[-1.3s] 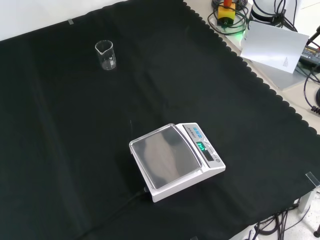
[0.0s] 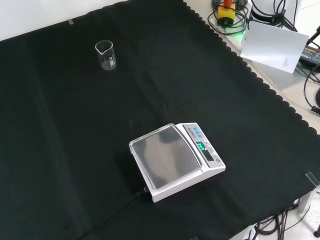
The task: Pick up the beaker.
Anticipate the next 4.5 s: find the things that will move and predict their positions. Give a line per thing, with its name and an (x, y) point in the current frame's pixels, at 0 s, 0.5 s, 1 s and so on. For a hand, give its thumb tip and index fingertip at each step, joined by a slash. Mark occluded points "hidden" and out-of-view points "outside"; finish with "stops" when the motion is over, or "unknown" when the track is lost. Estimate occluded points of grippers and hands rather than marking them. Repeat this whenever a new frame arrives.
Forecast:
white and black robot hand: outside (146, 10)/(113, 0) (139, 19)/(105, 8) (128, 35)/(92, 21) (118, 49)/(82, 34) (118, 55)/(84, 41) (113, 60)/(82, 46) (112, 61)/(85, 47) (110, 61)/(88, 48) (110, 62)/(90, 49)

